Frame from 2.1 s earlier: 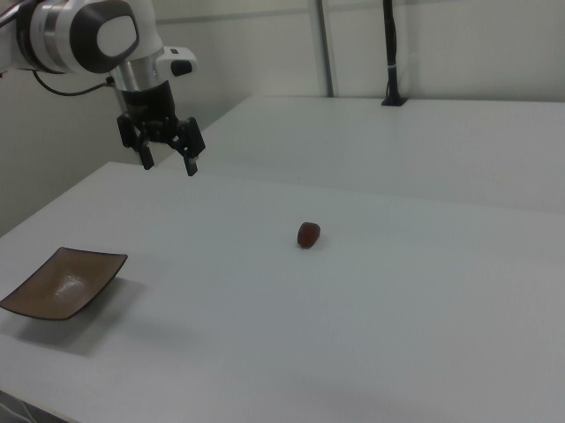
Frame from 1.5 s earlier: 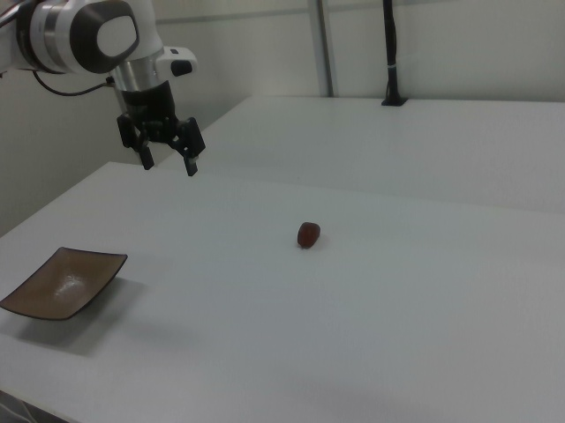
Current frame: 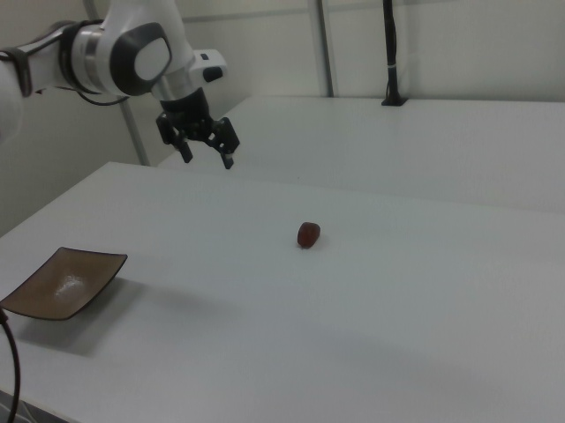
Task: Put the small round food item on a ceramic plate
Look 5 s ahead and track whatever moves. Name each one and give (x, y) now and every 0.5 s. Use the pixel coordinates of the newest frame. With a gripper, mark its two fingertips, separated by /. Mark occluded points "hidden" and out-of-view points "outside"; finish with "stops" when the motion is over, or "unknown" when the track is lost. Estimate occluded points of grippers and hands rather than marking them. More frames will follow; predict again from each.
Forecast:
small reddish-brown round food item: (308, 235) (308, 235) (308, 235) (308, 235) (308, 235) (308, 235) (307, 235) (306, 231) (304, 223) (268, 195) (228, 172)
gripper: (229, 166)/(192, 161) (271, 166)/(236, 160) (300, 196)/(266, 189) (315, 212)/(283, 205) (320, 219)/(289, 212) (324, 227)/(293, 220) (321, 235)/(294, 230) (313, 238)/(302, 236) (312, 230)/(304, 228) (290, 196)/(283, 195) (232, 175)/(224, 174)

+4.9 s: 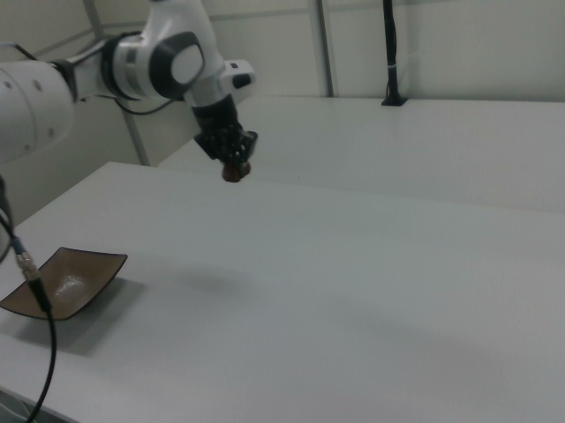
small reddish-brown round food item: (236, 170) (189, 181) (139, 193) (86, 206) (44, 222) (53, 249) (59, 264) (64, 277) (69, 290) stops
gripper: (241, 175)/(233, 175) (197, 187)/(189, 186) (146, 195)/(137, 195) (87, 209)/(78, 209) (51, 227)/(42, 226) (61, 254)/(53, 253) (68, 282)/(61, 281) (79, 292)/(69, 290) (88, 281)/(59, 278) (102, 225)/(77, 221) (133, 175)/(110, 165)

